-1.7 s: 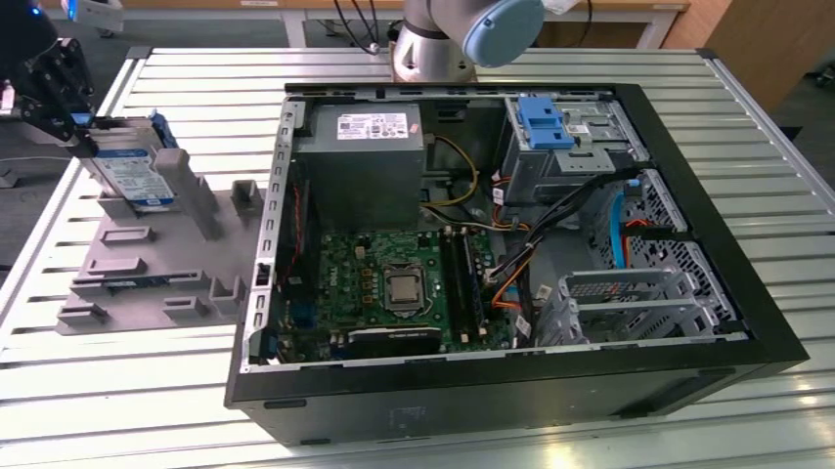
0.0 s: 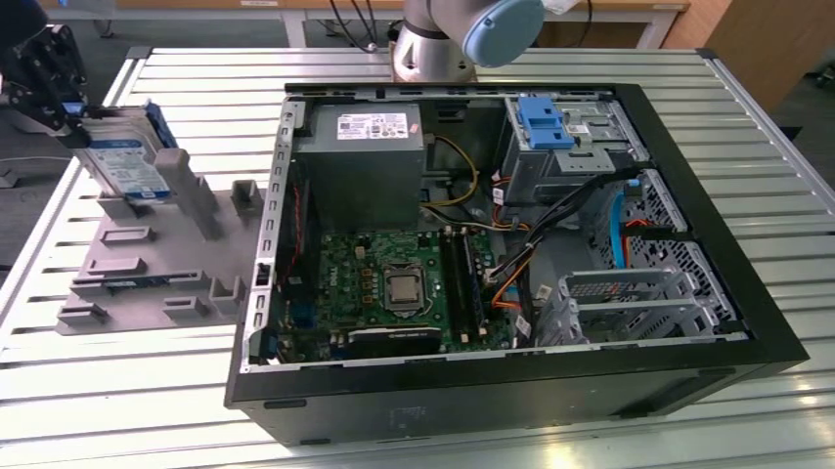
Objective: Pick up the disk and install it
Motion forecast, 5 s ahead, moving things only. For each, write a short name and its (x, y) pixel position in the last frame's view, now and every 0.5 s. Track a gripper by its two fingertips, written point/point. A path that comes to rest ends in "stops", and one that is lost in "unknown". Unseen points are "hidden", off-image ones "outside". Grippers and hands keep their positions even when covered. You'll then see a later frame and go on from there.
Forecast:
hard disk in blue caddy: (133, 156) (131, 153) (129, 149) (127, 146) (126, 144) (124, 141) (122, 137) (119, 134) (117, 131) (115, 128) (112, 124)
black robot gripper: (82, 146)/(87, 130) (80, 143)/(85, 127) (77, 140)/(83, 124) (75, 137)/(80, 121) (72, 134)/(77, 118) (69, 130)/(74, 114) (66, 126)/(71, 110) (63, 122)/(68, 106) (60, 118)/(65, 102) (57, 114)/(62, 99) (54, 110)/(59, 95)

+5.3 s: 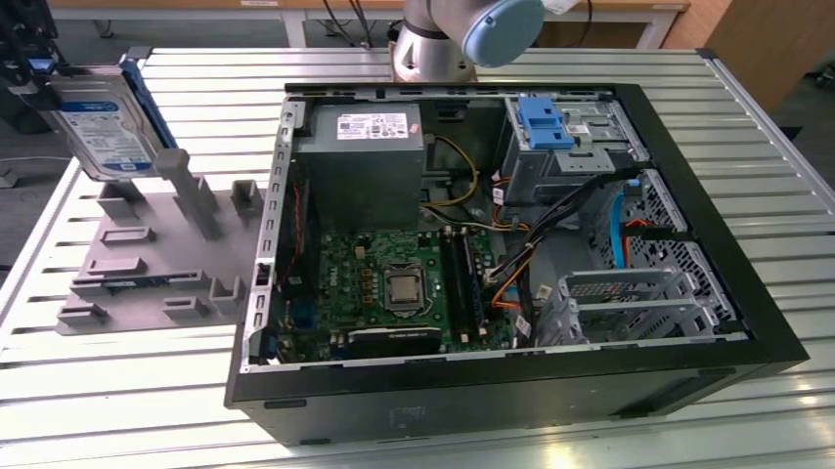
hard disk in blue caddy: (111, 122) (108, 118) (105, 114) (102, 108) (98, 103) (95, 96) (91, 90) (86, 83) (81, 76) (76, 68) (70, 60)
black robot gripper: (52, 108)/(57, 92) (48, 103)/(54, 88) (45, 98)/(50, 83) (40, 92)/(46, 77) (35, 87)/(40, 71) (29, 80)/(34, 65) (23, 73)/(29, 57) (18, 65)/(23, 50) (13, 58)/(18, 42) (7, 49)/(12, 33) (0, 39)/(5, 23)

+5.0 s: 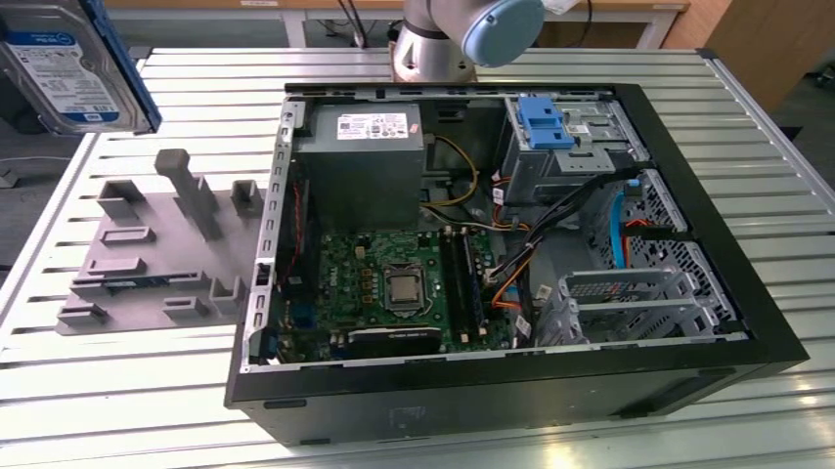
hard disk in blue caddy: (70, 60) (65, 52) (60, 44) (56, 37) (53, 32) (51, 28) (48, 23) (46, 18) (49, 18) (54, 18) (59, 18)

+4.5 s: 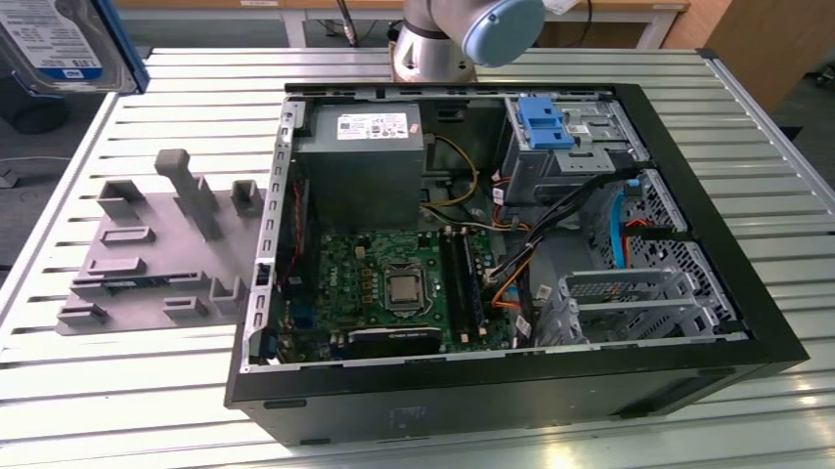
hard disk in blue caddy: (54, 18) (59, 18) (65, 18) (73, 18) (84, 17) (97, 17) (109, 17) (121, 17) (133, 17) (144, 17) (157, 17)

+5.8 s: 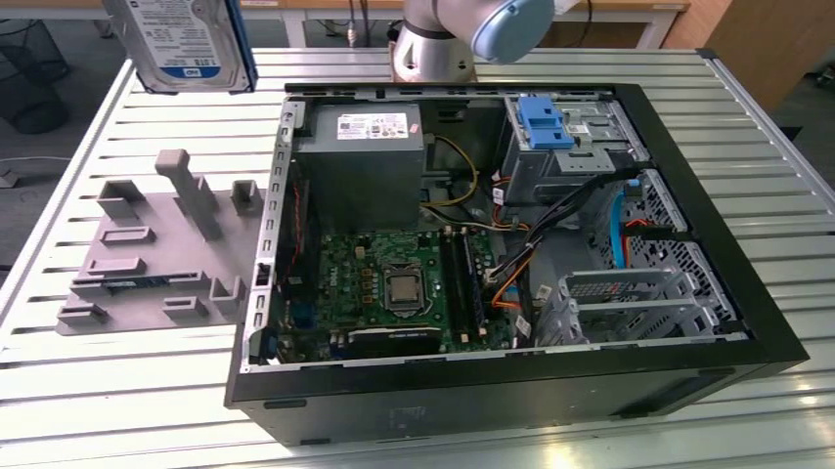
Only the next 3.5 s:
hard disk in blue caddy: (176, 17) (191, 17) (204, 17) (218, 17) (219, 19) stops

